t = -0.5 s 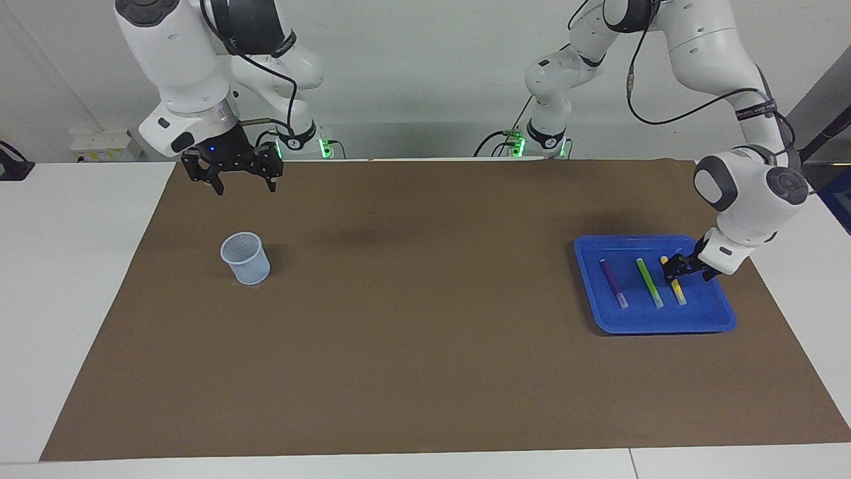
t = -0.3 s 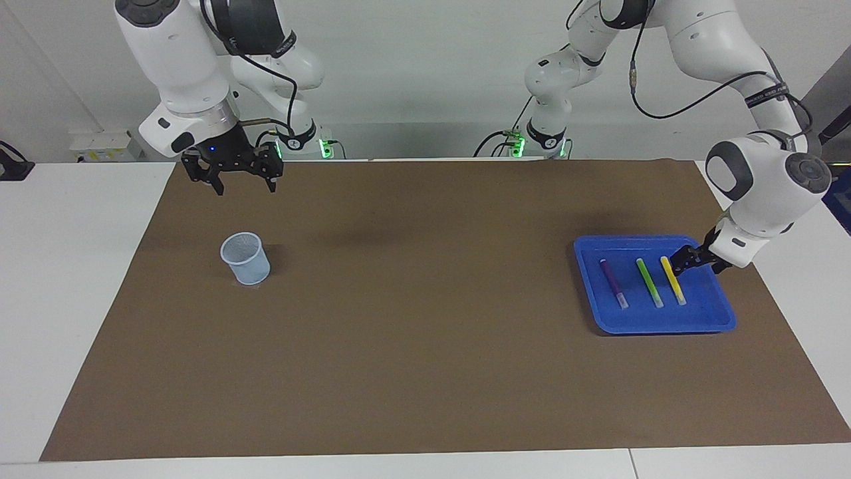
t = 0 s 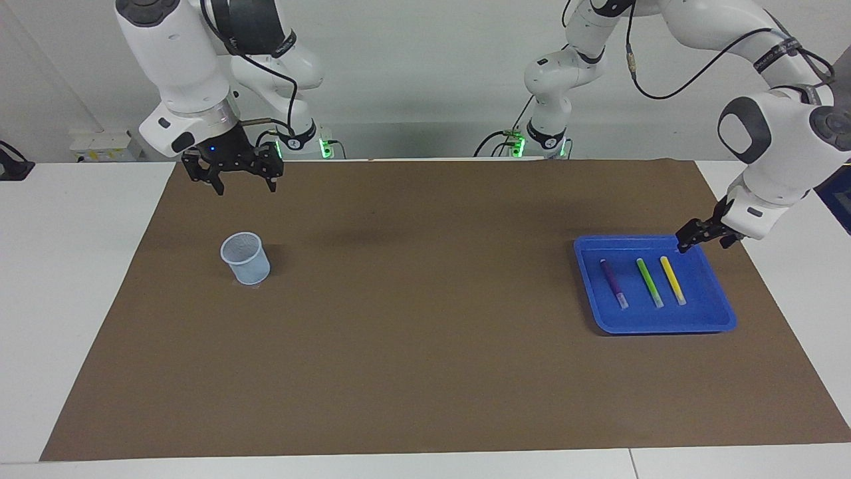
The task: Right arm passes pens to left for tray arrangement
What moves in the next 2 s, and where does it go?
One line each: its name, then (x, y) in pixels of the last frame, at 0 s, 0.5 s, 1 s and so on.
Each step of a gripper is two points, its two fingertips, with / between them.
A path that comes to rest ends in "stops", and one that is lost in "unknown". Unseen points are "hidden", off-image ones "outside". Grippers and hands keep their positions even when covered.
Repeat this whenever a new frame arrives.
robot's left gripper: (683, 249)/(723, 244) (680, 214)/(721, 206) (676, 168)/(720, 162) (654, 169)/(698, 165) (644, 178)/(686, 174)

